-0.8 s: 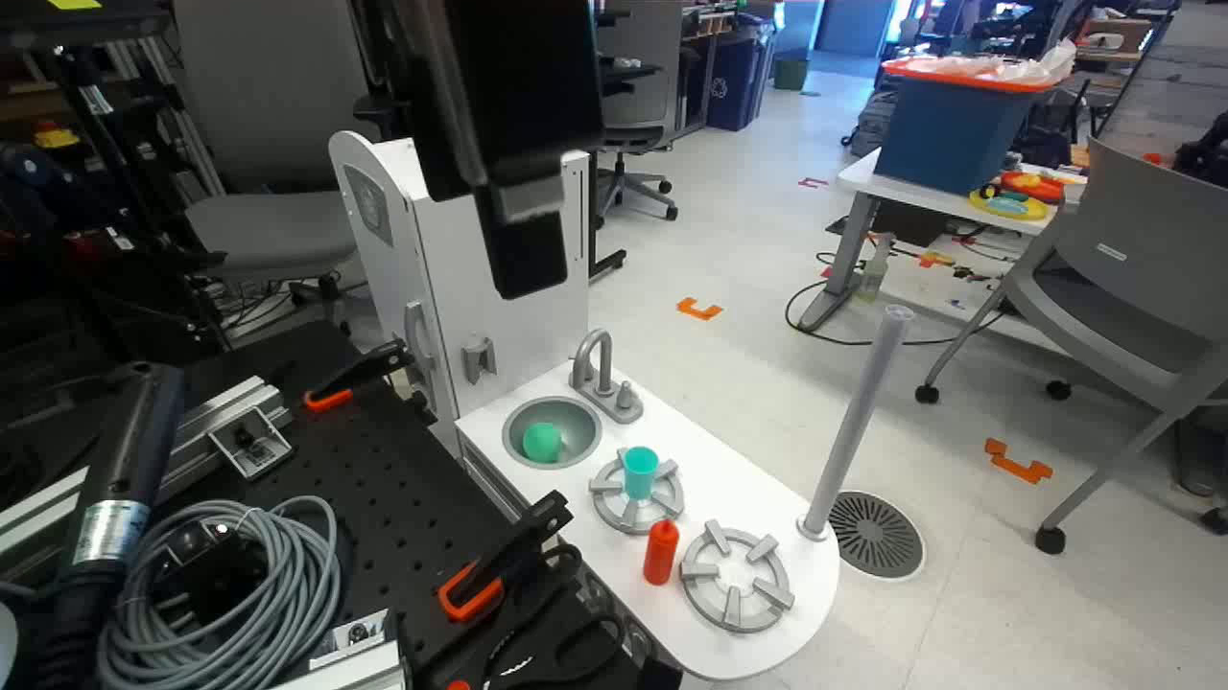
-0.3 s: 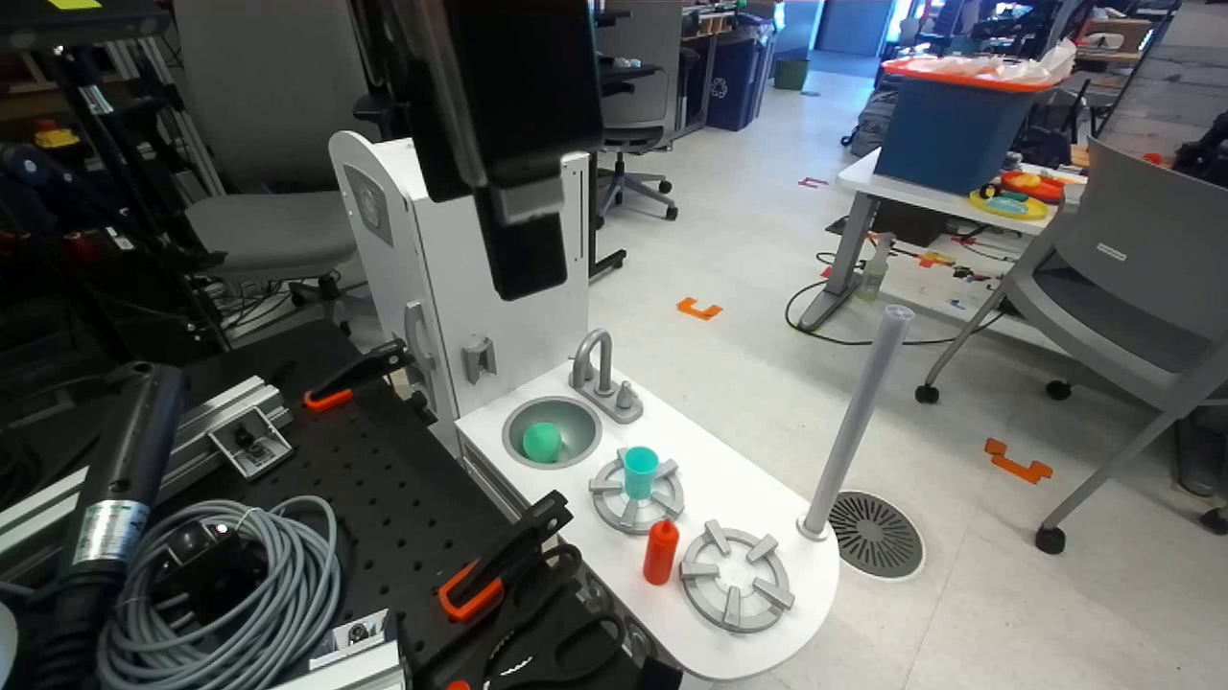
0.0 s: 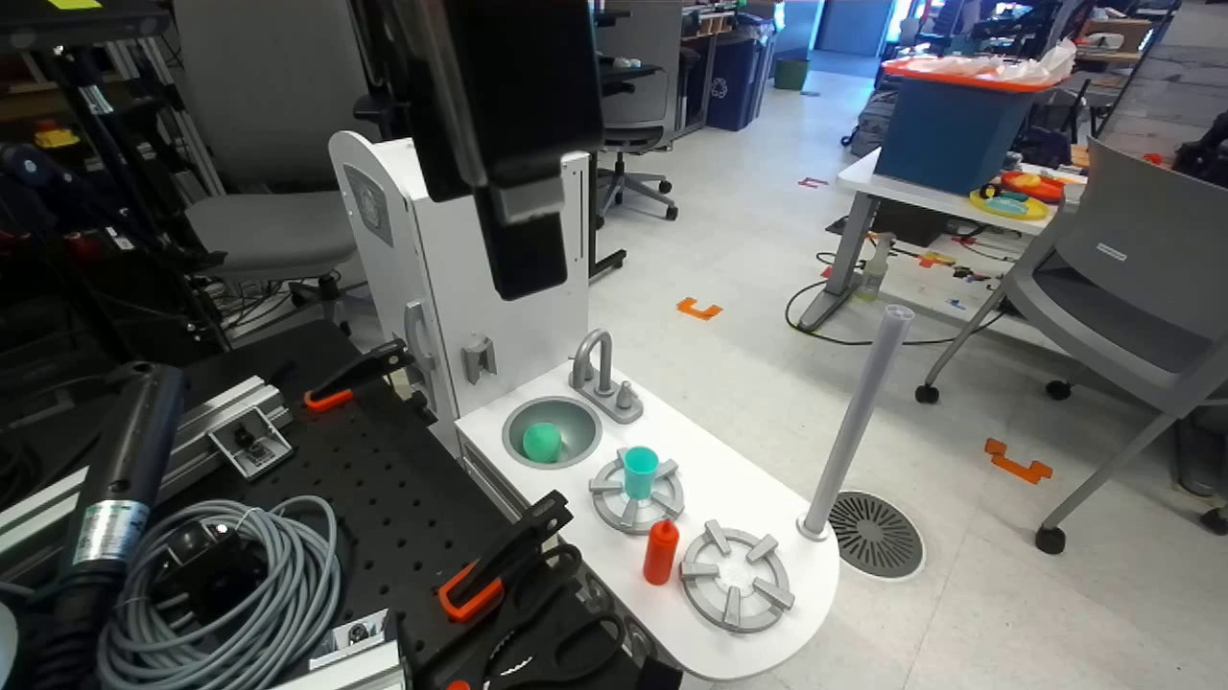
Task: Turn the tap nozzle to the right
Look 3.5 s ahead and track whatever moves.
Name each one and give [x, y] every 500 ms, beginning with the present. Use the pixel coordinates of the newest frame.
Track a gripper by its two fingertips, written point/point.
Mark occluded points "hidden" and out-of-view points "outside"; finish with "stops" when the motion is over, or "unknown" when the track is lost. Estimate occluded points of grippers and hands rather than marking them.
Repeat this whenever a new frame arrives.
black robot gripper: [531, 289]/[449, 194] [535, 223]/[480, 172] [554, 266]/[505, 226] [575, 318]/[531, 284] [594, 365]/[554, 338] [606, 383]/[568, 355] [633, 401]/[595, 373] [698, 418]/[656, 389]

